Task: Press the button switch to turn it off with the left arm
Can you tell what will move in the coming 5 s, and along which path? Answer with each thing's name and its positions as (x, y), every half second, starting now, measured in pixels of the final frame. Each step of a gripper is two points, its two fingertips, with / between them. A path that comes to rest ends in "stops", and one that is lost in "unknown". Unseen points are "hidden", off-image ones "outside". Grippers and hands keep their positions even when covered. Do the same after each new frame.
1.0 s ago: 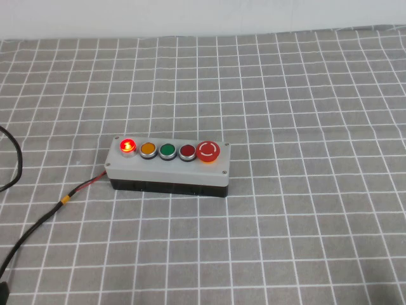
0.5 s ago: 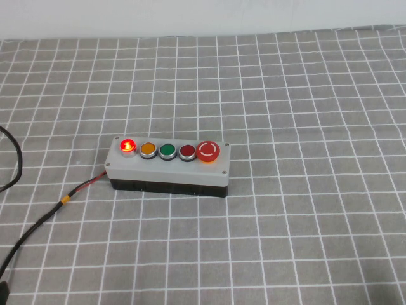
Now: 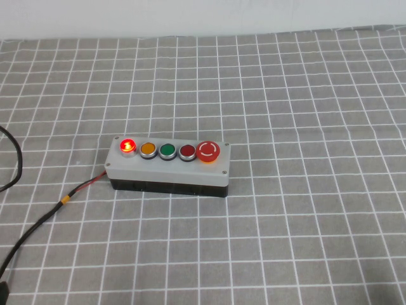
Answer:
robot's left gripper: outside outside outside (45, 193)/(45, 193) (112, 135)/(112, 135) (135, 150)/(135, 150) (135, 146)/(135, 146) (129, 140)/(129, 140) (129, 144)/(129, 144) (128, 135)/(128, 135) (80, 111)/(80, 111)

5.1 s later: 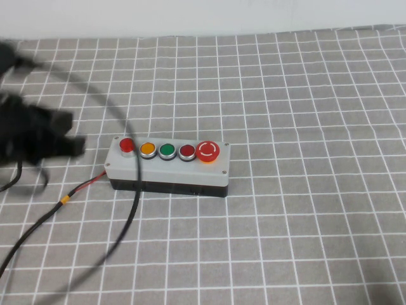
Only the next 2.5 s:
robot's left gripper: (67, 123)/(67, 123) (7, 190)/(7, 190) (11, 235)/(11, 235) outside outside (1, 295)/(1, 295)

